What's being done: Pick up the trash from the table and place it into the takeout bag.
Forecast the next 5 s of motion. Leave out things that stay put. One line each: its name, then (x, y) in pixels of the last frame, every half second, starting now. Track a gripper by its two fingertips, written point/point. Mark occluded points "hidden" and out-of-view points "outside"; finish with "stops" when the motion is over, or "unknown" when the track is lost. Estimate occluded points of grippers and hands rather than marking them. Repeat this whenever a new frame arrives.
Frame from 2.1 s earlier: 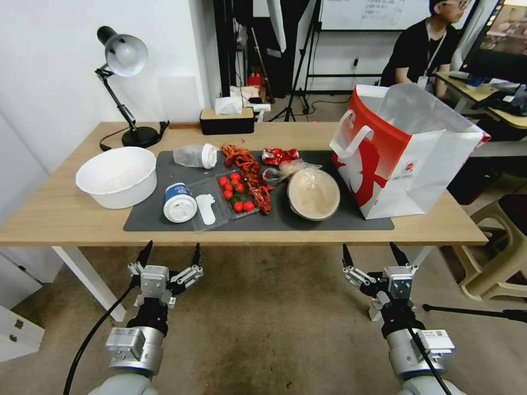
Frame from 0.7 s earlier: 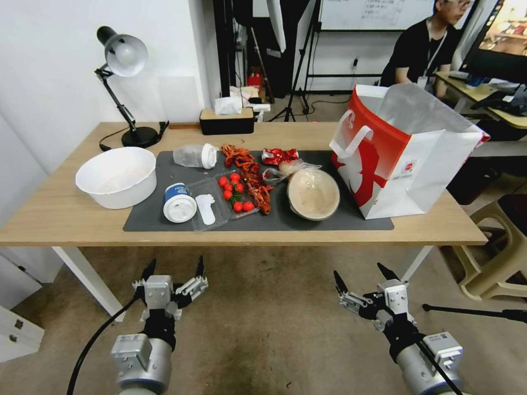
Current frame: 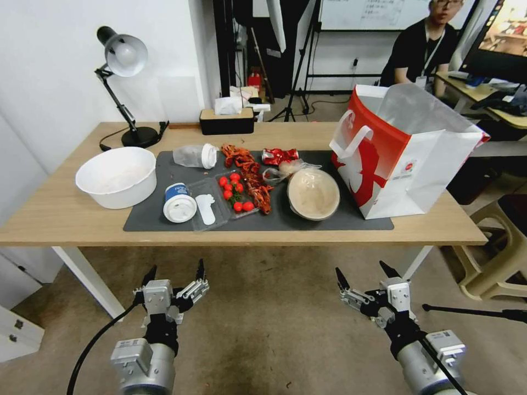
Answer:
beige paper bowl: (314, 194) (314, 194) (314, 194) (314, 194) (314, 194) (309, 194) (309, 180) (358, 103) (403, 85) hidden hidden
robot's left gripper: (157, 268)/(201, 262) (159, 259)/(203, 253) (157, 262)/(201, 256) (153, 263)/(197, 257) (150, 267)/(194, 259) (148, 268)/(193, 260) (146, 268)/(191, 259) (137, 265)/(184, 255) stops
robot's right gripper: (379, 261)/(337, 268) (381, 259)/(339, 264) (367, 220)/(336, 212) (363, 207)/(335, 193) (336, 208)/(312, 194) (324, 211)/(312, 203) (319, 206)/(319, 206) (356, 135)/(356, 135) (445, 89)/(444, 89) (449, 93)/(421, 92) (384, 121)/(344, 124)

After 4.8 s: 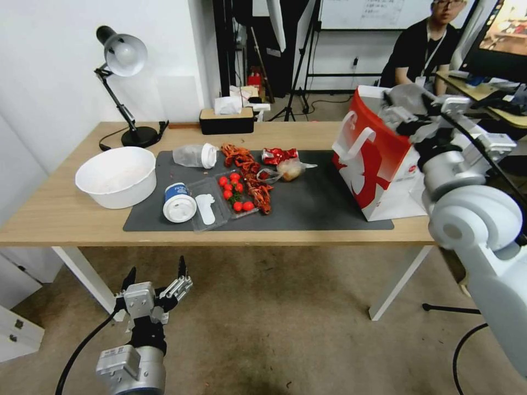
small plastic bag of food: (287, 170) (287, 170) (287, 170) (287, 170) (287, 170) (287, 170) (286, 171) (295, 160) (348, 104) (394, 78) (411, 90)
robot's right gripper: (419, 95)/(380, 92) (369, 176)/(330, 183) (385, 234)/(344, 234) (345, 190)/(311, 194) (308, 163)/(275, 165) (307, 159)/(277, 161) (299, 166)/(273, 167) (292, 165)/(281, 165) (304, 108)/(302, 108) (407, 70)/(405, 70) (430, 85)/(403, 86)

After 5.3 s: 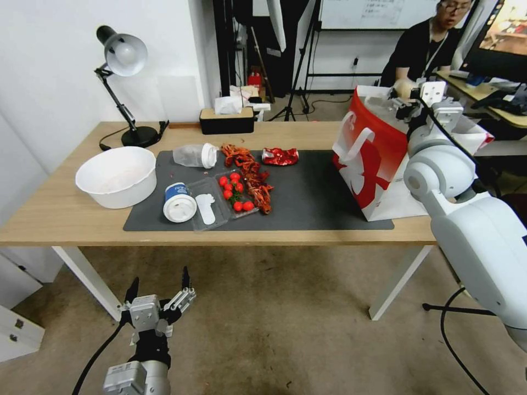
robot's left gripper: (140, 278)/(186, 268) (137, 279)/(184, 268) (136, 280)/(183, 268) (139, 280)/(185, 269) (138, 283)/(185, 271) (138, 284)/(185, 272) (137, 286)/(184, 274) (137, 288)/(184, 275) (140, 292)/(187, 280) (143, 294)/(189, 282) (142, 296)/(189, 284)
robot's right gripper: (437, 86)/(396, 87) (430, 83)/(382, 83) (409, 118)/(359, 123) (404, 200)/(357, 200) (359, 194)/(320, 200) (310, 162)/(276, 171) (290, 126)/(258, 135) (282, 129)/(252, 136) (287, 142)/(259, 150) (282, 149)/(256, 155) (280, 153)/(258, 158)

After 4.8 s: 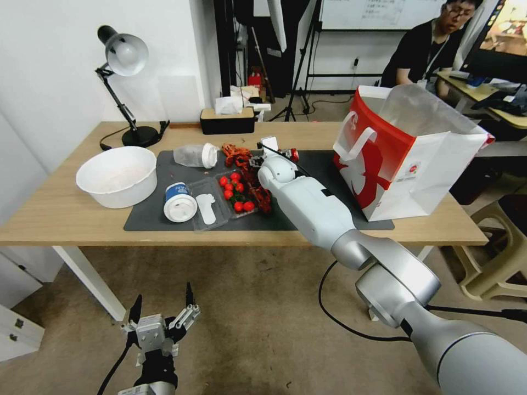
crushed red can: (280, 156) (281, 155) (284, 135) (324, 83) (380, 51) hidden hidden hidden hidden hidden hidden
robot's left gripper: (142, 296)/(189, 284) (141, 295)/(188, 283) (140, 295)/(187, 283) (139, 297)/(186, 284) (139, 298)/(186, 285) (139, 300)/(187, 288) (139, 299)/(187, 287) (142, 295)/(189, 283) (143, 282)/(189, 270) (143, 279)/(189, 267) (143, 278)/(189, 266)
robot's right gripper: (281, 152)/(256, 157) (276, 153)/(262, 156) (275, 137)/(261, 139) (314, 56)/(293, 60) (384, 39)/(360, 40) (414, 84)/(368, 83) (366, 95)/(324, 98) (379, 179)/(336, 185) (380, 244)/(338, 248) (377, 256)/(336, 259) (379, 256)/(337, 258)

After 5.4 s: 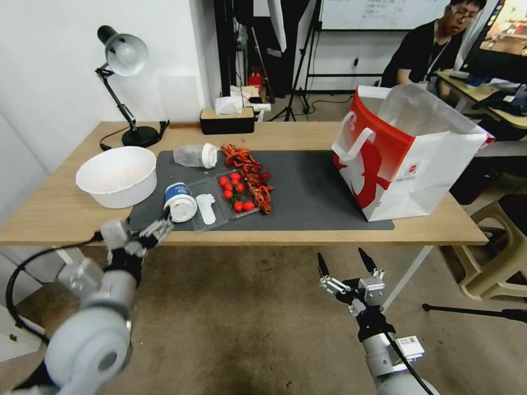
blue paper cup with white lid: (179, 202) (179, 202) (179, 202) (179, 202) (179, 202) (177, 202) (223, 171) (303, 119) (382, 67) (418, 62) hidden
robot's left gripper: (125, 250)/(167, 235) (140, 206)/(175, 193) (159, 198)/(188, 181) (164, 201)/(194, 187) (163, 203)/(194, 190) (167, 207)/(189, 197) (176, 169)/(196, 160) (259, 89)/(283, 82) (383, 49)/(416, 52) (400, 77)/(430, 89) (382, 70)/(425, 85)

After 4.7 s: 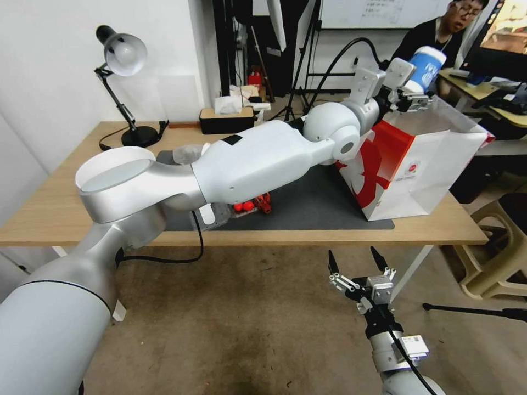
robot's left gripper: (396, 72)/(436, 88) (365, 72)/(408, 85) (255, 134)/(291, 142) (176, 182)/(215, 186) (132, 198)/(174, 195) (152, 134)/(187, 140) (193, 112)/(212, 139) (188, 114)/(194, 143) (193, 130)/(193, 158) (198, 132)/(196, 159) (196, 141)/(193, 160)

